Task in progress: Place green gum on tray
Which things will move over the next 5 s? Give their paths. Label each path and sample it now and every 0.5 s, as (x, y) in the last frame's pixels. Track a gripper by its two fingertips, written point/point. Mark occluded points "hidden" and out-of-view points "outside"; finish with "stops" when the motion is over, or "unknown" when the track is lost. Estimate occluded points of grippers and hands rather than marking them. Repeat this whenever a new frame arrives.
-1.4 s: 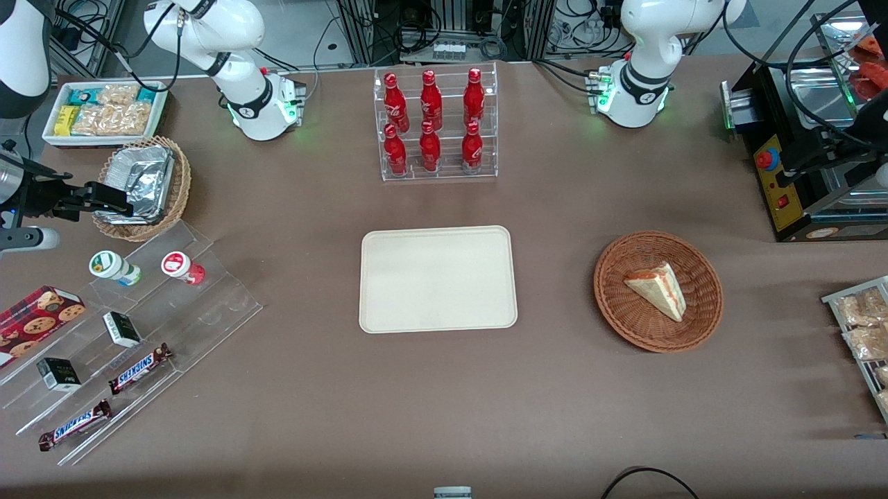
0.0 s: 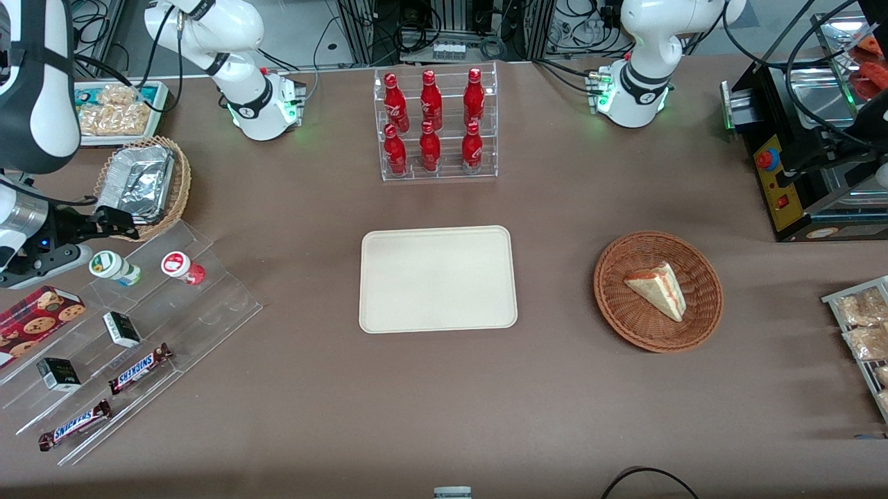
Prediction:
green gum canister with white lid: (114, 268) (114, 268) (114, 268) (114, 268) (113, 266) (112, 265) (157, 264) (220, 257) (269, 248) hidden hidden
gripper: (91, 254)/(136, 236) (74, 272)/(113, 243) (78, 274)/(115, 246) (89, 278)/(125, 250) (101, 276)/(123, 259) (97, 273)/(119, 255) (129, 274)/(152, 257) (201, 261)/(226, 247) (284, 240)/(311, 233) (361, 245)/(386, 242) (409, 260)/(433, 260)

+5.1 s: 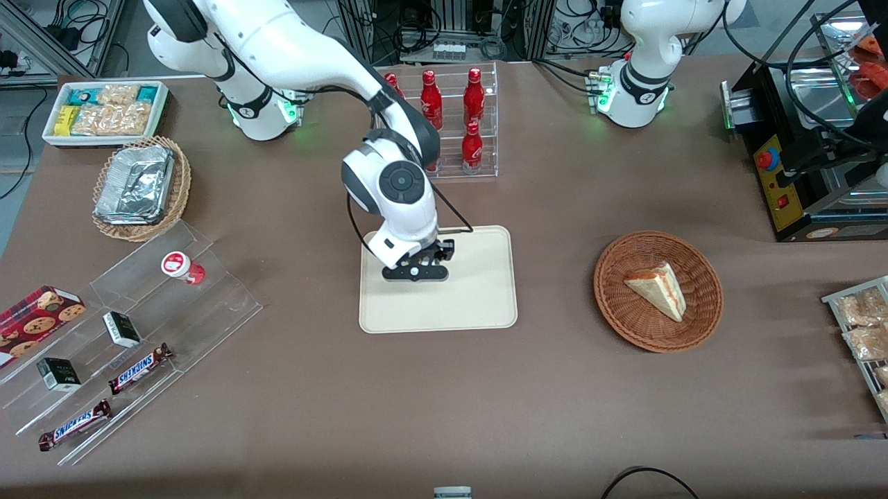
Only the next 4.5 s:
gripper: (412, 262)/(436, 262) (425, 269)/(447, 269) (422, 270)/(450, 270) (419, 271)/(455, 271) (419, 270)/(457, 269) (381, 263)/(421, 257) (312, 258)/(356, 247) (219, 267)/(266, 254) (160, 262)/(208, 252) (118, 243)/(166, 236)

